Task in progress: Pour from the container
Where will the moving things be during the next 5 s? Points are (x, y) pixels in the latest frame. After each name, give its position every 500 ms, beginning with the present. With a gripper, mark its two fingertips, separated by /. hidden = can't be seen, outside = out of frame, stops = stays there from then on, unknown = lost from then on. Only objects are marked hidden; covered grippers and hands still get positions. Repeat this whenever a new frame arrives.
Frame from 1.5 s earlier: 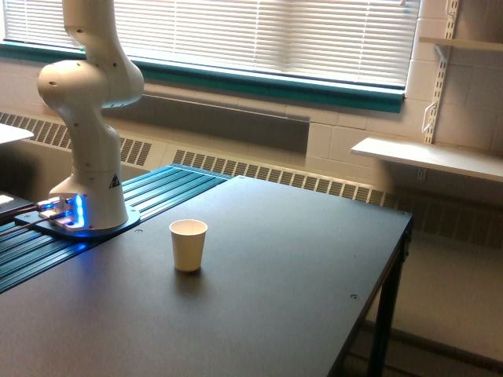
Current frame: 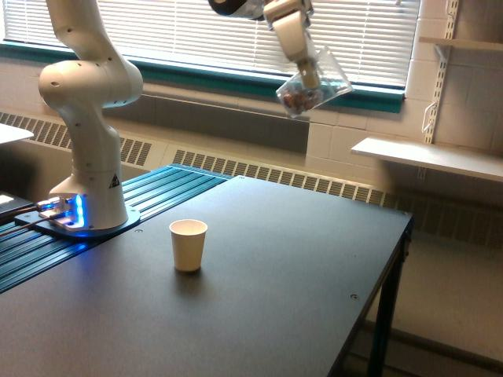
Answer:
clear plastic measuring cup: (315, 85) (280, 103) (246, 121) (209, 139) (167, 156) (147, 169) (147, 186) (156, 196) (167, 197) stops
small reddish pieces: (299, 100) (263, 117) (226, 133) (189, 150) (149, 166) (131, 178) (136, 194) (150, 208) (162, 210) stops
gripper: (313, 86)/(314, 86) (282, 115)/(283, 114) (239, 129)/(241, 127) (206, 144)/(208, 143) (168, 159)/(168, 158) (144, 173)/(144, 172) (150, 185)/(149, 184) (158, 200)/(156, 198) (171, 199)/(169, 197) (168, 200)/(166, 198) (165, 199)/(163, 197)

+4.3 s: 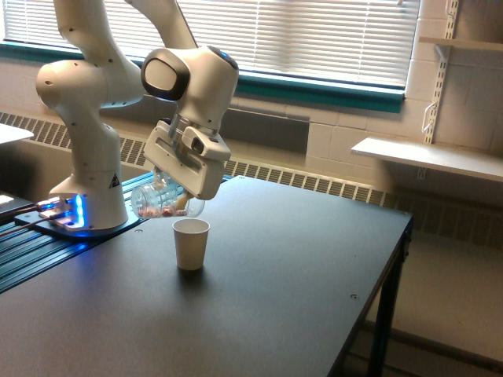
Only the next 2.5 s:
clear plastic measuring cup: (168, 197) (165, 197) (160, 198) (156, 199) stops
gripper: (170, 200)/(167, 198) (169, 199)/(167, 197) (161, 201)/(159, 199) (157, 202)/(155, 200) stops

